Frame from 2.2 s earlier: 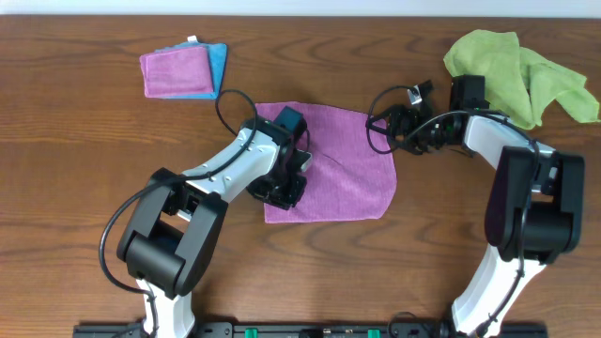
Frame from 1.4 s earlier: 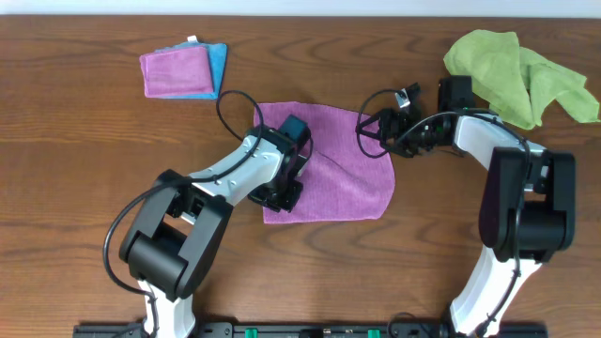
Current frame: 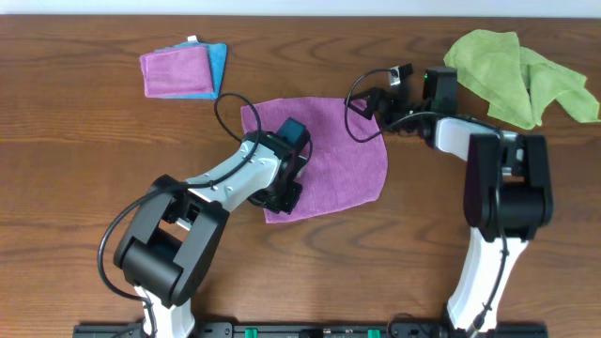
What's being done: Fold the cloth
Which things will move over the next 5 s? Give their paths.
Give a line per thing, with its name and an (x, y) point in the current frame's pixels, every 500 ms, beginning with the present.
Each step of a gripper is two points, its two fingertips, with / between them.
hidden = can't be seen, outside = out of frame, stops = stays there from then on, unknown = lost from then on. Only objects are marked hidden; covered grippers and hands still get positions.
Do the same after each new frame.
robot's left gripper: (281, 207)/(282, 208) (281, 207)/(282, 208) (282, 206)/(284, 206) (276, 191)/(311, 205) (276, 192)/(311, 206) (274, 191)/(310, 205) (282, 160)/(321, 176) (257, 188)/(299, 197) (244, 190)/(283, 188) (252, 195)/(290, 193) (256, 191)/(293, 189)
robot's right gripper: (346, 100)/(362, 111) (381, 45)/(388, 50) (391, 66)/(386, 66) (394, 58)/(388, 92) (388, 83)/(400, 114) (399, 99)/(435, 115) (425, 97)/(471, 105) (414, 138)/(457, 142) (385, 150)/(418, 156) (360, 146)/(389, 148) (355, 138)/(382, 141)

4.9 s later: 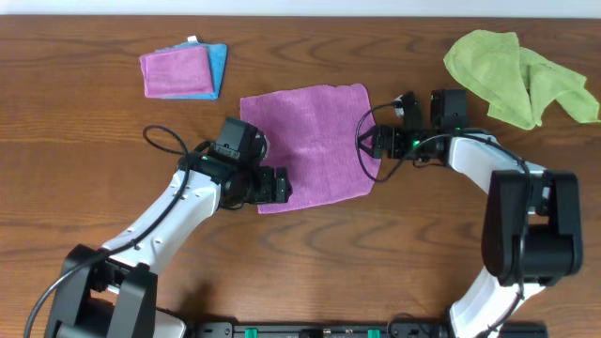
robot's left gripper: (256, 191)/(293, 189) (260, 184)/(296, 182) (263, 176)/(299, 175) (260, 181)/(296, 180) (257, 182)/(294, 181) (238, 188)/(272, 181) (251, 196)/(281, 188) (254, 205)/(282, 197) (256, 203)/(283, 194) stops
robot's right gripper: (357, 141)/(385, 143) (348, 140)/(369, 144) (346, 167)/(362, 182) (364, 164)/(384, 178) (371, 158)/(393, 171) (379, 152)/(402, 162) (379, 146)/(403, 154) (373, 154)/(391, 165) (365, 166)/(381, 177) (358, 177)/(373, 187) (362, 174)/(375, 183)

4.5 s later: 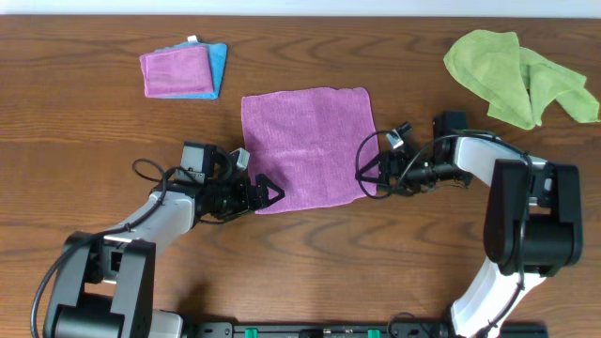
purple cloth: (311, 149) (311, 149) (311, 149) (311, 149) (318, 149) (327, 151) (332, 148) (332, 137) (332, 130) (332, 128) (330, 125)
robot's left gripper: (259, 204)/(284, 195) (259, 201)/(282, 193) (262, 201)/(278, 195) (270, 198)/(270, 197) (277, 189)/(277, 189) (296, 184)/(296, 184) (300, 176)/(300, 176) (288, 146)/(288, 146) (283, 129)/(284, 129) (285, 120)/(285, 120) (269, 117)/(270, 117)
robot's right gripper: (358, 177)/(373, 187) (362, 174)/(375, 183) (366, 180)/(376, 185) (373, 185)/(373, 185) (368, 184)/(368, 184) (383, 174)/(383, 174) (388, 170)/(388, 170) (390, 144)/(390, 144) (387, 133)/(387, 133) (384, 122)/(384, 122) (376, 105)/(376, 105)

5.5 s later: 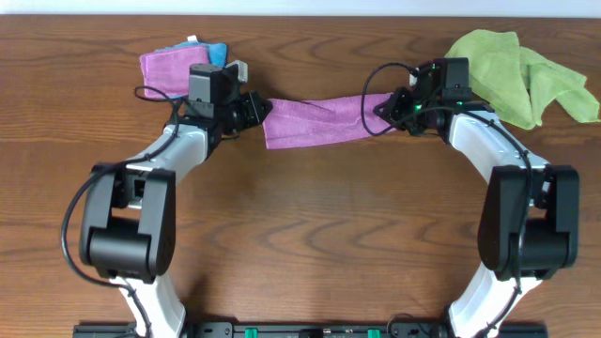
robot's left gripper: (272, 105)/(272, 105) (276, 105)/(276, 105) (275, 116)/(275, 115) (278, 119)/(279, 119) (266, 123)/(293, 115) (266, 114)/(293, 106) (260, 127)/(296, 129) (266, 113)/(301, 118) (264, 123)/(294, 119) (283, 116)/(284, 115) (288, 119)/(289, 119)
robot's right gripper: (377, 110)/(377, 110) (381, 110)/(381, 110) (380, 116)/(380, 116) (385, 114)/(385, 114) (370, 102)/(397, 123) (380, 99)/(408, 121) (408, 112)/(451, 122) (404, 147)/(446, 153) stops

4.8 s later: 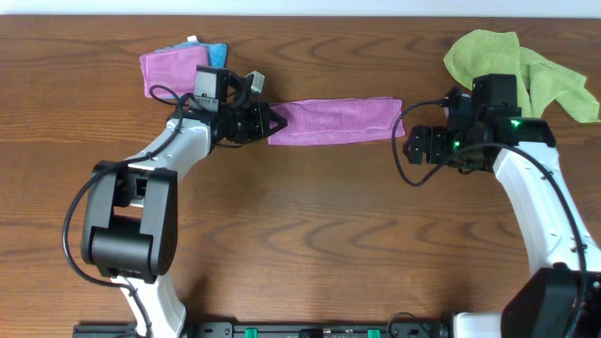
robot's left gripper: (287, 122)/(288, 122) (296, 102)/(297, 102) (274, 89)/(274, 89) (287, 110)/(288, 110) (283, 111)/(284, 111) (282, 117)/(282, 117) (284, 119)/(284, 120) (284, 126)/(284, 126) stops
robot's right gripper: (405, 148)/(447, 153) (405, 149)/(448, 153) (406, 148)/(448, 153) (406, 148)/(448, 153) (406, 148)/(448, 153) (406, 148)/(449, 153) (406, 148)/(449, 153) (402, 130)/(442, 135) (395, 112)/(421, 125) (391, 109)/(410, 126) (395, 106)/(413, 123)

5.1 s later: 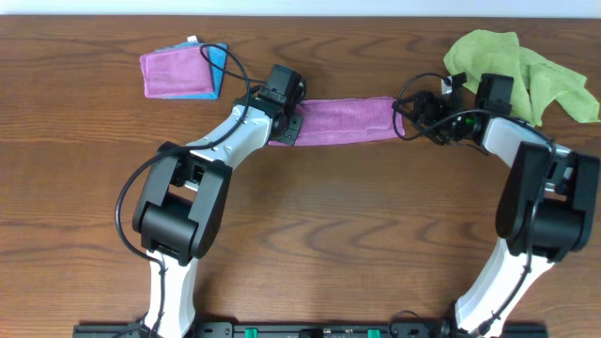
purple cloth: (335, 122) (334, 123) (333, 122) (332, 120) (322, 116) (314, 116) (307, 117) (302, 117) (300, 117) stops
robot's left gripper: (285, 126)/(286, 127) (286, 126)/(286, 126) (286, 126)/(286, 126) (286, 126)/(287, 126) (286, 126)/(287, 126) (281, 124)/(282, 125) (273, 119)/(274, 119) stops
robot's right gripper: (395, 105)/(412, 122) (373, 108)/(387, 122) (383, 120)/(384, 121) (380, 107)/(380, 107) (357, 99)/(357, 99) (339, 100)/(339, 100) (324, 108)/(324, 108) (323, 102)/(323, 102) (313, 103)/(313, 103) stops

